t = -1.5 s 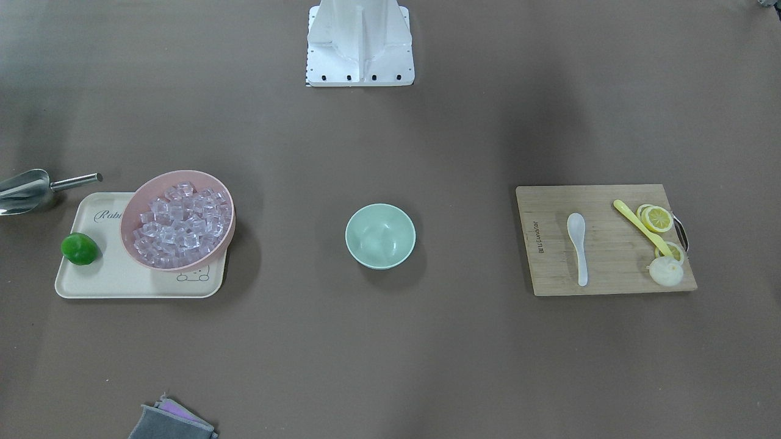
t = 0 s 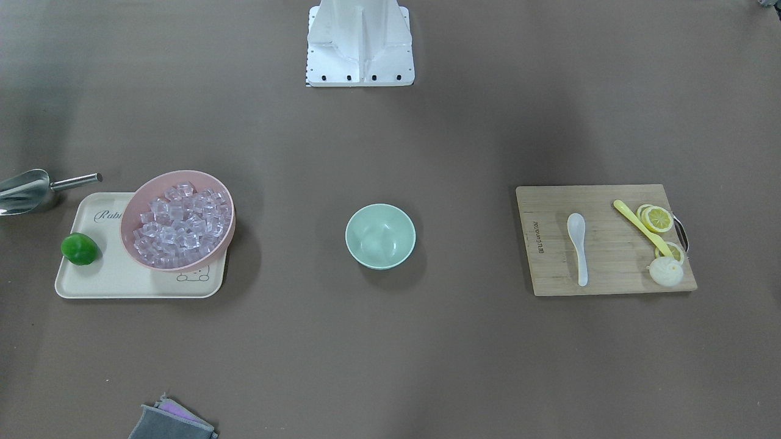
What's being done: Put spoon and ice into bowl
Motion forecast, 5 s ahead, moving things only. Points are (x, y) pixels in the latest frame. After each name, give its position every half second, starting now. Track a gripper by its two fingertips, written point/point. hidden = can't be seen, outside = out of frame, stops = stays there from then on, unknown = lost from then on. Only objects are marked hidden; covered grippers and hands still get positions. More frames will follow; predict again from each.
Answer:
white ceramic spoon: (578, 246) (578, 246) (578, 246) (578, 246) (578, 246) (578, 246) (578, 246) (565, 246) (514, 243) (462, 241) (428, 243)
robot's left gripper: outside outside (732, 223)/(682, 207) (659, 245)/(612, 239) (621, 268)/(578, 264) (600, 268)/(570, 265) (591, 266)/(571, 264) (585, 264)/(571, 263) (564, 263)/(556, 262) (487, 261)/(480, 262) (419, 251)/(412, 253)
robot's right gripper: outside outside (72, 196)/(16, 215) (143, 208)/(90, 217) (177, 218)/(124, 219) (180, 220)/(126, 220) (182, 220)/(128, 219) (184, 219)/(130, 219) (187, 219)/(134, 218) (198, 224)/(147, 221) (205, 231)/(154, 226)

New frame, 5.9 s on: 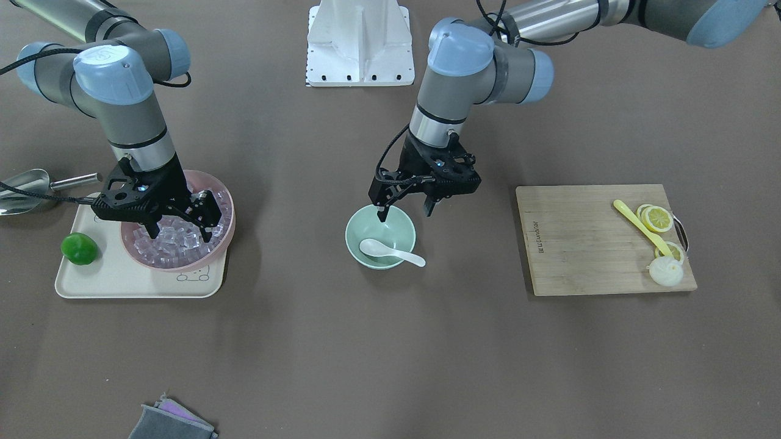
clear ice cube: (181, 234) (181, 234) (181, 234) (180, 233) (184, 231) (209, 228) (264, 224) (319, 221) (348, 225) (367, 233) (381, 239)
robot's left gripper: (424, 216)/(383, 220) (463, 205)/(419, 205) (466, 205)/(421, 204) (466, 205)/(421, 205) (466, 205)/(421, 204) (505, 212)/(457, 208) (659, 239)/(604, 224) outside/(758, 223) outside outside outside
robot's right gripper: (207, 242)/(158, 239) (199, 242)/(151, 237) (201, 241)/(155, 237) (196, 242)/(166, 240) (195, 241)/(173, 240) (214, 238)/(192, 237) (265, 226)/(242, 228) (329, 224)/(307, 226) (379, 228)/(358, 229) (393, 217)/(373, 218) (408, 214)/(363, 216)

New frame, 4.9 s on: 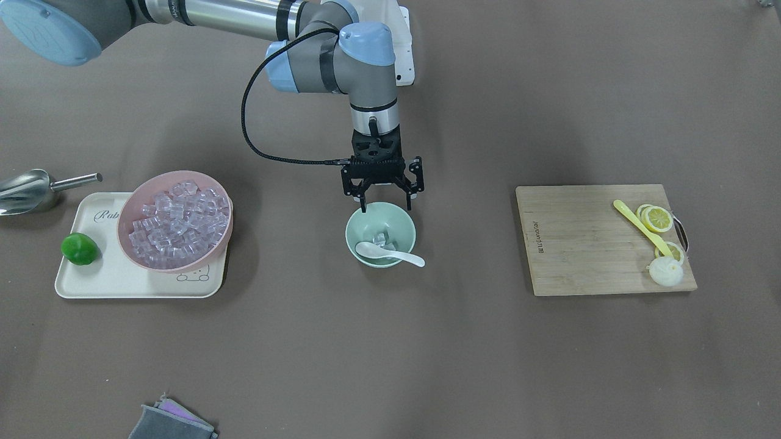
robot's right gripper: (407, 213)/(368, 215) (379, 234)/(331, 235) (222, 236)/(167, 244) (38, 203)/outside outside outside outside outside outside outside outside

